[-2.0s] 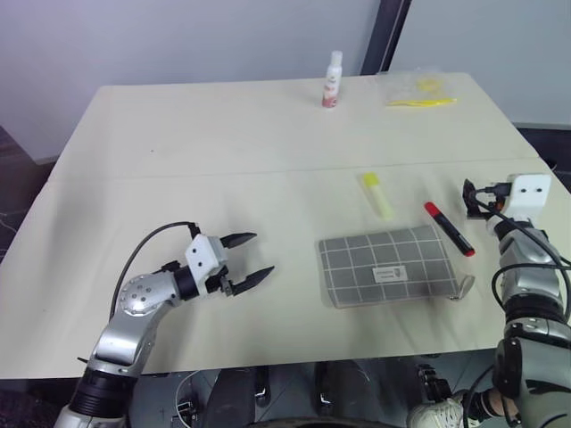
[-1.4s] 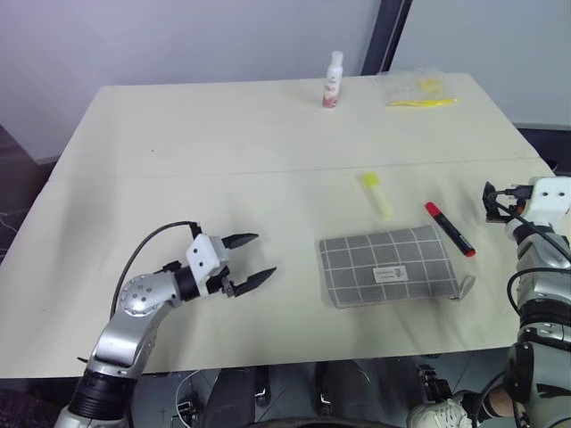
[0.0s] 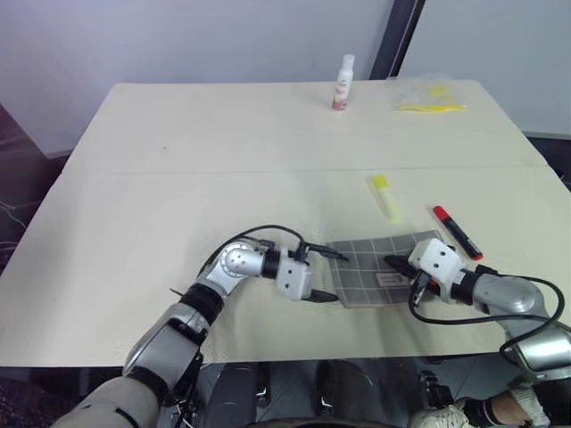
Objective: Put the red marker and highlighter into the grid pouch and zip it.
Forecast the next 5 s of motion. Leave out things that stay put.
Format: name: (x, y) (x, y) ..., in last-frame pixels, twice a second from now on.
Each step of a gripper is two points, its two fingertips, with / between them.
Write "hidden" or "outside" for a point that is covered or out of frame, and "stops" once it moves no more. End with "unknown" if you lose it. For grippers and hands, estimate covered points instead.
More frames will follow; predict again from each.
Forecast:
gray grid zipper pouch: (391, 268) (382, 255) (370, 239) (359, 222) (354, 221) (353, 232) (361, 243) (375, 231) (358, 207) (302, 180) (290, 187)
yellow highlighter: (386, 198) (384, 194) (381, 189) (377, 185) (377, 185) (377, 185) (377, 185) (377, 185) (377, 185) (376, 184) (373, 182)
left gripper: (349, 259)/(340, 299) (343, 252)/(336, 282) (326, 239)/(326, 258) (310, 226)/(316, 235) (307, 226)/(313, 236) (314, 231)/(321, 240) (327, 236)/(337, 246) (330, 233)/(338, 242) (301, 208)/(314, 215) (249, 188)/(262, 193) (242, 201)/(254, 205)
right gripper: (384, 259)/(386, 256) (387, 258)/(397, 250) (393, 259)/(412, 245) (398, 260)/(426, 240) (382, 239)/(389, 233) (356, 263)/(358, 260) (325, 276)/(327, 272) (353, 270)/(365, 242) (421, 206)/(458, 183) (379, 188)/(414, 177) (361, 188)/(383, 182)

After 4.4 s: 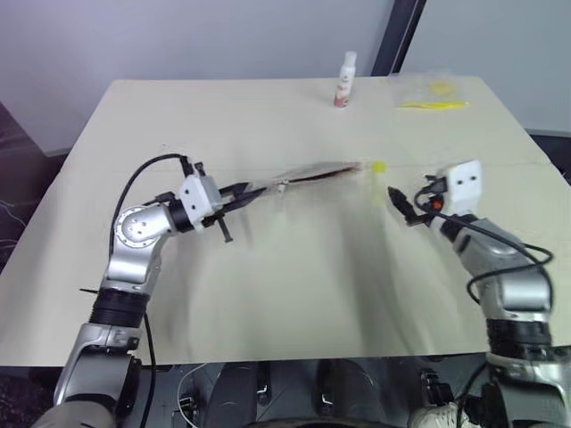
gray grid zipper pouch: (308, 176) (289, 187) (298, 189) (317, 194) (318, 201) (317, 210) (322, 231) (329, 232) (335, 222) (339, 213) (338, 215)
yellow highlighter: (377, 185) (373, 182) (371, 194) (368, 226) (365, 222) (364, 225) (338, 239) hidden hidden hidden hidden
black marker with red cap: hidden (455, 228) (453, 227) (453, 227) (455, 228) (457, 229) (458, 229) (458, 229) (458, 229) (450, 230) (413, 235)
left gripper: (252, 182)/(267, 187) (242, 201)/(254, 205) (251, 204)/(263, 208) (270, 207)/(282, 212) (277, 216)/(285, 224) (282, 225)/(286, 234) (284, 233)/(288, 246) (284, 234)/(287, 245) (286, 228)/(291, 238) (289, 222)/(295, 230) (289, 224)/(295, 233)
right gripper: (388, 186)/(426, 176) (361, 189)/(385, 182) (364, 201)/(379, 195) (370, 239)/(383, 225) (365, 234)/(376, 219) (363, 235)/(372, 219) (333, 249)/(337, 230) (344, 267)/(355, 229) (400, 257)/(421, 233) (445, 245)/(467, 237) (420, 251)/(428, 239)

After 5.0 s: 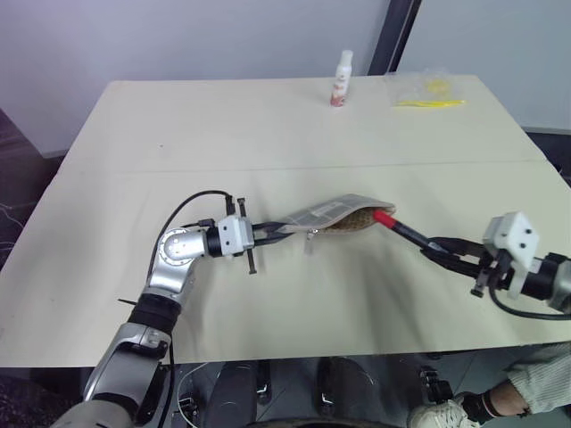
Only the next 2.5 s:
gray grid zipper pouch: (338, 215) (340, 222) (346, 227) (355, 225) (356, 222) (351, 220)
black marker with red cap: (413, 235) (361, 233) (344, 237) (335, 229) hidden hidden
left gripper: (289, 224)/(295, 233) (302, 226)/(304, 238) (302, 228)/(307, 240) (310, 229)/(312, 240) (318, 229)/(315, 240) (317, 232)/(310, 242)
right gripper: (420, 251)/(428, 239) (350, 236)/(351, 228) (344, 246)/(359, 212) (361, 261)/(380, 231) (330, 257)/(347, 242) (354, 243)/(359, 240)

